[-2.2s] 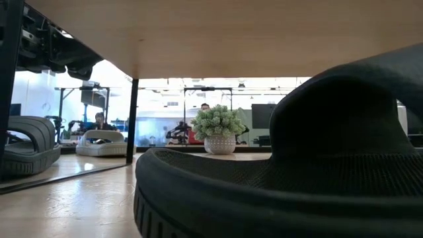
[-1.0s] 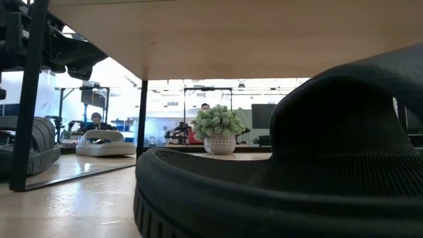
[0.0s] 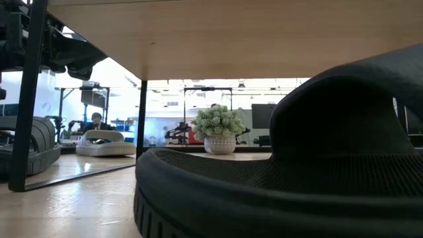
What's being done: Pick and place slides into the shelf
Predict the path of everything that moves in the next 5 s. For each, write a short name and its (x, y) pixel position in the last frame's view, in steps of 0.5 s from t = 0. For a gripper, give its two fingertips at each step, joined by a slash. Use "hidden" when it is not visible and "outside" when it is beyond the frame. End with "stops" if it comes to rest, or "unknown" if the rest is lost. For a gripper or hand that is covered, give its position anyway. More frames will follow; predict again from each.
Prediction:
left gripper: (83, 59)/(106, 56) (83, 59)/(106, 56) (83, 59)/(106, 56) (83, 59)/(106, 56) (83, 59)/(106, 56) (83, 59)/(106, 56) (83, 59)/(106, 56) (83, 59)/(106, 56) (82, 55)/(105, 51) (81, 50)/(104, 46) outside

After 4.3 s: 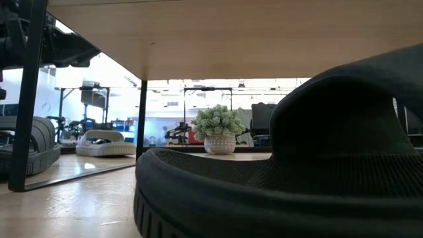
black slide sandal: (312, 162) (312, 162) (312, 162) (312, 162) (312, 162) (312, 162) (312, 162) (312, 162) (312, 162) (317, 163) (325, 165)

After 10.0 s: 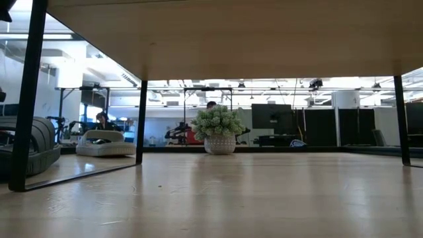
gray slide sandal: (26, 147) (26, 147) (26, 147) (26, 147) (26, 147) (26, 147) (26, 147) (26, 147) (26, 145) (24, 131) (24, 93)
left gripper: outside outside outside outside outside outside (16, 119)/(38, 121) (15, 132)/(37, 133) (18, 136)/(31, 136) (18, 119)/(27, 119) (16, 78)/(25, 78)

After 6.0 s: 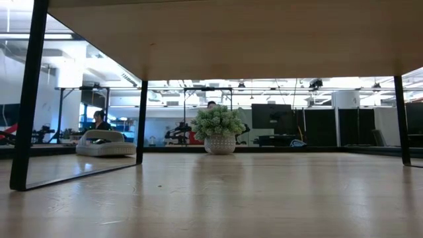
wooden shelf with black metal legs: (239, 49) (241, 49) (251, 50) stops

